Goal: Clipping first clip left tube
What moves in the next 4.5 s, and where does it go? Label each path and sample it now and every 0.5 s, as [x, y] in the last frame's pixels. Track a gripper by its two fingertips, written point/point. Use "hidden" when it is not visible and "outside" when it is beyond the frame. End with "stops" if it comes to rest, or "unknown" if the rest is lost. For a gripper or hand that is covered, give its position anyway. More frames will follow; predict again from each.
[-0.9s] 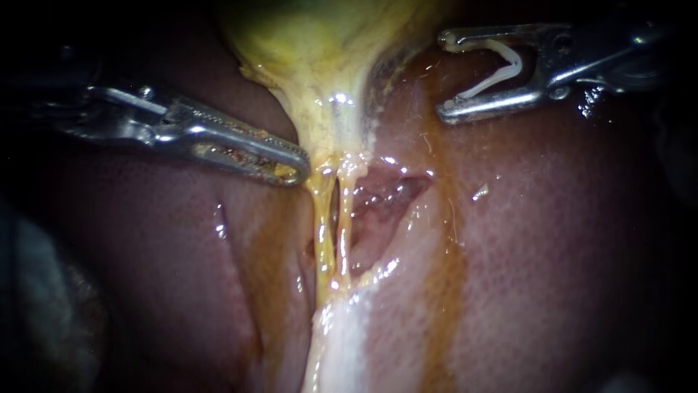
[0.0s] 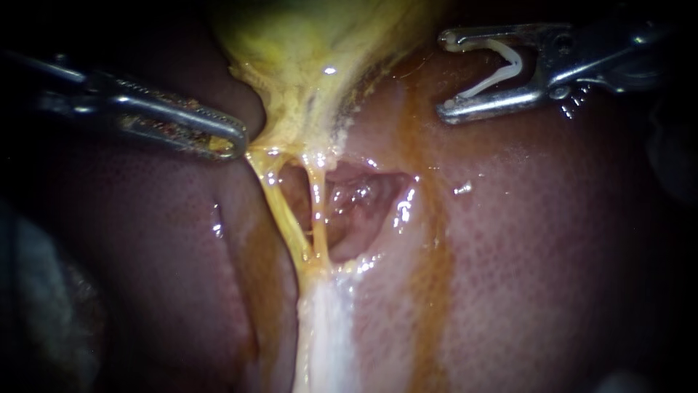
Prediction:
white plastic clip: [490, 69] [439, 138] [388, 207] [350, 250] [331, 253] [311, 263] [290, 278] [278, 286] [282, 282] [284, 279]
right gripper: [441, 39]/[440, 114] [389, 109]/[389, 183] [338, 180]/[339, 253] [303, 223]/[303, 295] [291, 226]/[288, 296] [271, 237]/[267, 309] [246, 255]/[242, 329] [231, 269]/[228, 332] [232, 277]/[231, 312] [232, 282]/[232, 299]

